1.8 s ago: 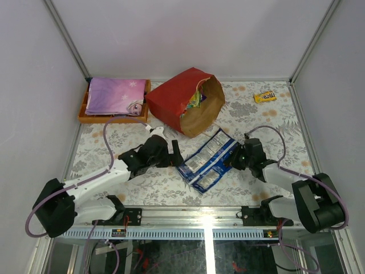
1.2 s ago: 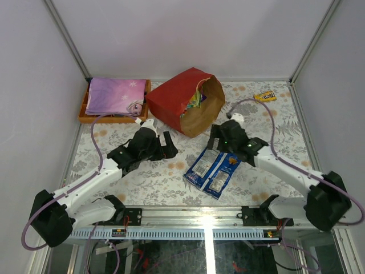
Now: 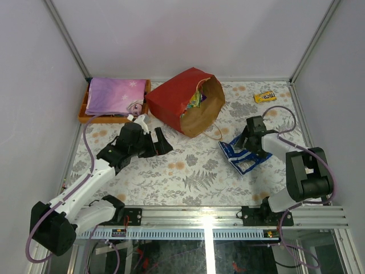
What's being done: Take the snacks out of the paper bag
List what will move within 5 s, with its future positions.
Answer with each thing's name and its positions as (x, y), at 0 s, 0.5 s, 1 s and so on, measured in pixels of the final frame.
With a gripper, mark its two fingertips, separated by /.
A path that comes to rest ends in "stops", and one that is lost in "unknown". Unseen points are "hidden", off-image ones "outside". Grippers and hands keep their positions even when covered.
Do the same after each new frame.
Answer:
blue chip bag: (246, 152) (260, 133) (260, 125) (261, 124) (259, 124) (258, 124) (258, 119) (258, 109) (259, 103) stops
yellow M&M's packet: (265, 97) (265, 97) (265, 97) (265, 97) hidden hidden (264, 95) (263, 90) (262, 86) stops
robot's left gripper: (156, 151)/(173, 148) (156, 150)/(173, 148) (155, 148)/(172, 146) (156, 148)/(173, 145) (155, 146)/(173, 144) (156, 145)/(173, 143) (156, 143)/(174, 142) (157, 141)/(175, 139) (157, 139)/(175, 137) (157, 132)/(176, 129) (186, 138)/(194, 153)
robot's right gripper: (242, 147)/(259, 155) (258, 125)/(269, 139) (263, 101)/(273, 113) (242, 118)/(244, 119) (233, 114)/(244, 119) (260, 118)/(277, 126) (256, 122)/(273, 128) (255, 110)/(271, 116) (254, 104)/(269, 110) (245, 94)/(261, 103) (201, 116)/(215, 122)

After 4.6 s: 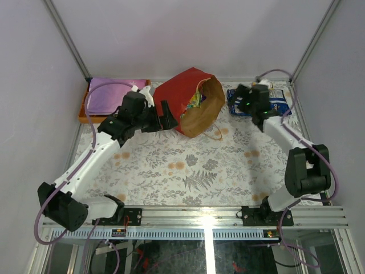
teal snack packet: hidden hidden hidden hidden (187, 112) (199, 127) (192, 139) (175, 147) (159, 154) (153, 156) (153, 155)
robot's left gripper: (161, 127)/(179, 124) (186, 136)/(194, 151) (176, 114)/(194, 121) (172, 101)/(191, 107) (169, 88)/(189, 89) (155, 89)/(175, 85) (119, 104)/(137, 93) (117, 117)/(134, 106) (149, 137)/(150, 136) (158, 149)/(158, 149) (159, 147)/(159, 147)
robot's right gripper: (230, 100)/(245, 107) (198, 117)/(211, 123) (187, 105)/(194, 110) (185, 104)/(186, 105) (188, 101)/(188, 101) (205, 116)/(205, 116) (175, 140)/(175, 140) (168, 152)/(178, 151) (168, 139)/(168, 139) (161, 159)/(161, 159) (167, 159)/(168, 158)

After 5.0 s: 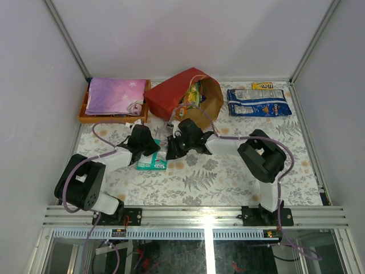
teal snack packet: (153, 155) (152, 154) (153, 155) (156, 156) (156, 157) (157, 154) (147, 151) (129, 152) (115, 147) (109, 144) (106, 142)
robot's left gripper: (159, 147)/(159, 147) (158, 146)/(158, 146) (161, 146)/(161, 146) (156, 144)/(159, 143) (161, 158)/(175, 156) (164, 157)/(178, 155) (154, 152)/(166, 146) (136, 151)/(147, 140) (120, 143)/(128, 129) (108, 133)/(114, 119) (126, 127)/(131, 122)
robot's right gripper: (166, 158)/(168, 157) (155, 158)/(155, 158) (161, 169)/(161, 169) (169, 162)/(170, 161) (199, 128)/(205, 128) (199, 133)/(205, 133) (198, 134)/(204, 134) (198, 134)/(204, 135) (197, 135)/(203, 135) (195, 133)/(200, 134) (195, 133)/(200, 134)

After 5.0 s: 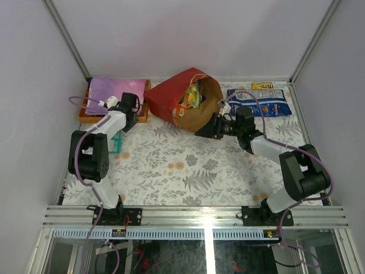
teal snack packet: (106, 142) (106, 142) (103, 142) (102, 142) (100, 143) (100, 142) (98, 142) (100, 143) (105, 143) (104, 142) (108, 141)
robot's left gripper: (126, 128)/(130, 124) (123, 130)/(125, 128) (113, 131)/(115, 130) (125, 121)/(136, 114) (110, 140)/(119, 134) (111, 143)/(112, 142) (112, 140)/(112, 140) (119, 137)/(119, 137) (124, 144)/(125, 144) (122, 147)/(122, 147) (126, 143)/(126, 143)
robot's right gripper: (195, 133)/(200, 134) (195, 134)/(200, 134) (196, 135)/(200, 136) (196, 128)/(205, 129) (195, 125)/(203, 126) (194, 127)/(201, 128) (193, 128)/(199, 128) stops

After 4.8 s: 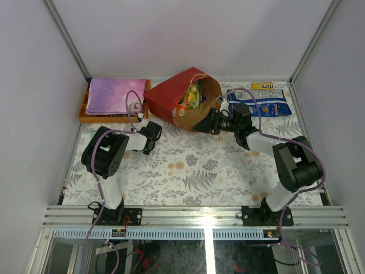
teal snack packet: (104, 142) (114, 138) (113, 136) (102, 136) (97, 136) stops
orange snack packet: (180, 107) (180, 107) (180, 107) (180, 107) (180, 107) (180, 107) (179, 104) (180, 104) (189, 110) (230, 121) (255, 130)
yellow-green snack packet: (193, 96) (193, 96) (193, 96) (193, 96) (193, 96) (191, 95) (188, 90) (188, 91) (192, 93) (190, 97) (189, 97)
robot's left gripper: (124, 145)/(124, 145) (130, 140)/(131, 141) (128, 138)/(128, 138) (117, 137)/(119, 138) (129, 115)/(148, 122) (140, 110)/(161, 113) (143, 112)/(163, 115) (145, 112)/(164, 115) (146, 112)/(165, 115) (151, 113)/(169, 117) (157, 116)/(174, 120)
robot's right gripper: (192, 128)/(197, 129) (193, 127)/(197, 128) (193, 126)/(198, 126) (193, 127)/(199, 127) (195, 119)/(205, 121) (183, 112)/(191, 114) (179, 105)/(186, 107) (181, 107)/(181, 107) (187, 111)/(187, 111) (226, 124)/(226, 124) (255, 132)/(255, 132)

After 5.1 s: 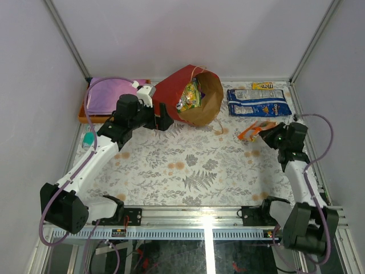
orange snack packet: (257, 131) (268, 145) (274, 139) (281, 135) (286, 135) stops
robot's left gripper: (157, 116)/(174, 120) (158, 117)/(175, 121) (158, 118)/(174, 122) (158, 118)/(175, 122) (154, 120)/(172, 122) (145, 111)/(163, 110) (165, 97)/(181, 102) (163, 93)/(180, 101) (156, 84)/(176, 88) (182, 74)/(201, 81) (193, 76)/(193, 76)
robot's right gripper: (261, 132)/(261, 132) (275, 158)/(275, 158) (279, 159)/(279, 159) (285, 147)/(285, 147) (290, 134)/(287, 151) (276, 111)/(281, 128) (228, 93)/(243, 103) (216, 97)/(232, 104) (207, 99)/(222, 104) (203, 104)/(215, 108) (206, 116)/(217, 120)

